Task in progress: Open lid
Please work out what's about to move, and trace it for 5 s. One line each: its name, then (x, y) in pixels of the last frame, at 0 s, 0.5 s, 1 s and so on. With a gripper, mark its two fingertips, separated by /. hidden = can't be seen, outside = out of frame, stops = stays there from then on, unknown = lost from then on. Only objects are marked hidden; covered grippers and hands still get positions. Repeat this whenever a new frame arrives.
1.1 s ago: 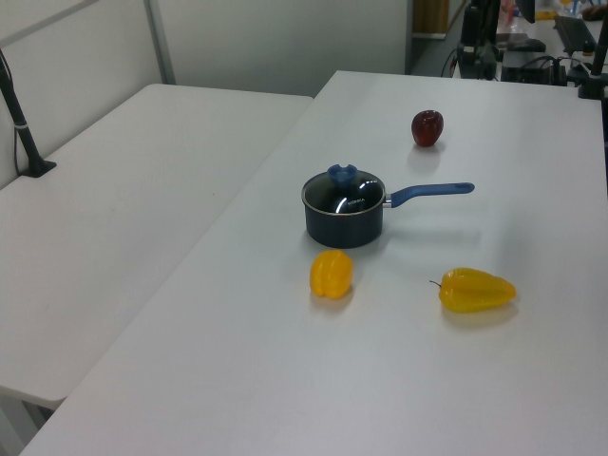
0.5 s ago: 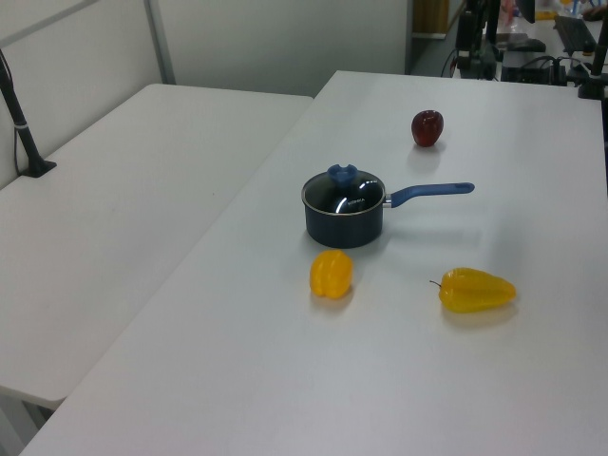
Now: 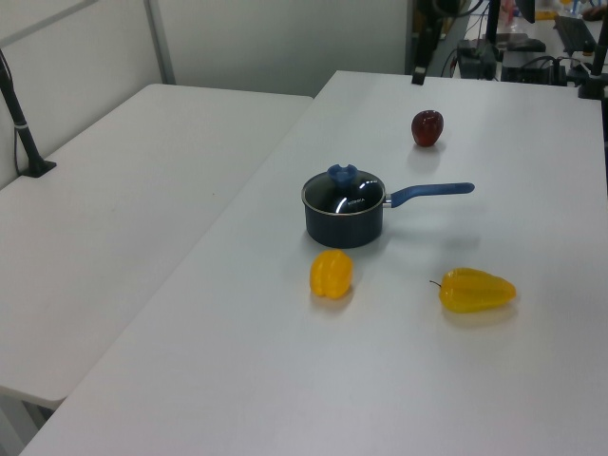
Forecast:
glass lid with blue knob: (343, 190) (343, 190) (343, 190) (343, 190) (343, 190) (342, 186) (345, 173) (394, 140) (418, 171) (420, 185) (421, 191)
gripper: (422, 66)/(415, 85) (369, 112)/(370, 132) (346, 150)/(348, 171) (348, 158)/(347, 177) (342, 167)/(340, 185) (340, 170)/(339, 183) (341, 150)/(337, 162) (400, 115)/(392, 125) (419, 152)/(412, 164) (420, 169)/(414, 181) (423, 172)/(416, 185)

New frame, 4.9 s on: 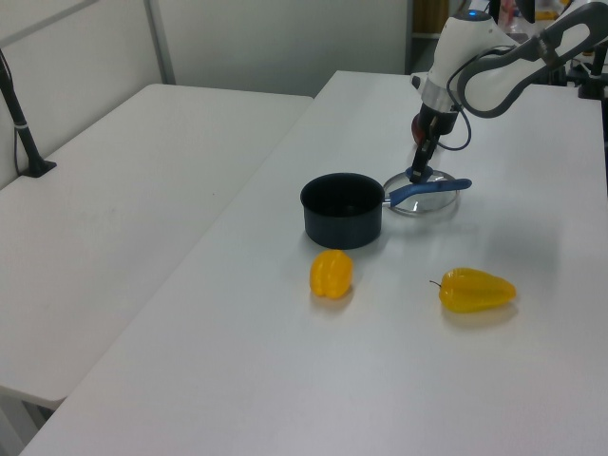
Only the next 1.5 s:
gripper: (420, 169)/(414, 182) (425, 159)/(416, 177) (438, 94)/(426, 112) (477, 64)/(464, 86)

